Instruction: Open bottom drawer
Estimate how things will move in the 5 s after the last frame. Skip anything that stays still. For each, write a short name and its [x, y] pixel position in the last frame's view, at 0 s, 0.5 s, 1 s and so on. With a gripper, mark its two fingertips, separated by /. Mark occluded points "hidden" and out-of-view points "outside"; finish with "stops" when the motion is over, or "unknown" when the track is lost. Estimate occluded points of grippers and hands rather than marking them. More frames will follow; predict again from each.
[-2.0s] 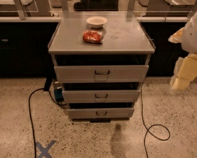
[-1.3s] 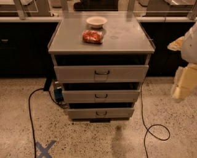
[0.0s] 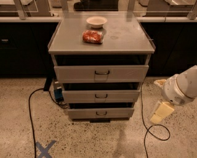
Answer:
white robot gripper with yellow fingers: [155, 82]/[152, 123] [150, 89]/[148, 129] [139, 101]/[139, 137] [132, 106]/[132, 140] [130, 108]/[129, 141] [123, 110]/[122, 143] [117, 113]/[113, 144] [121, 114]/[113, 140] [122, 114]/[113, 138] [123, 113]/[112, 136] [119, 111]/[109, 133]

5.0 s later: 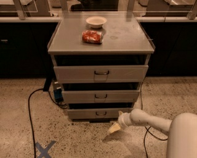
white robot gripper with yellow fingers: [119, 111]/[109, 133] [117, 111]/[107, 132] [114, 110]/[106, 131] [112, 109]/[104, 128] [109, 105]/[100, 123] [111, 103]/[100, 120] [111, 103]/[100, 119] [110, 104]/[100, 121] [111, 106]/[100, 123] [109, 107]/[100, 124] [108, 107]/[100, 126]

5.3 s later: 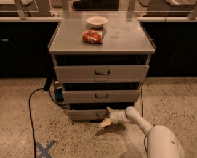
gray bottom drawer with black handle: [101, 112] [101, 112] [101, 112] [101, 112] [101, 117] [101, 117] [101, 118] [101, 120] [101, 122] [101, 122] [101, 123]
white robot gripper with yellow fingers: [107, 108]/[100, 127] [105, 105]/[98, 123] [104, 106]/[96, 123] [105, 107]/[97, 124] [106, 111]/[100, 128] [105, 113]/[99, 130] [105, 114]/[99, 131] [105, 116]/[99, 134] [105, 119]/[100, 137] [105, 121]/[100, 139] [106, 124]/[101, 142]

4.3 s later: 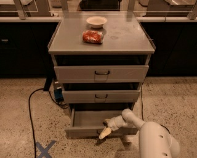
gray bottom drawer with black handle: [101, 122] [101, 123] [101, 124] stops
white robot gripper with yellow fingers: [105, 120]/[100, 138] [106, 123]/[101, 141] [107, 125]/[102, 144] [107, 127]/[102, 145] [106, 125]/[101, 143] [106, 126]/[101, 145] [106, 127]/[102, 147] [106, 129]/[102, 151] [105, 129]/[101, 151] [105, 128]/[100, 150] [106, 130]/[101, 152]

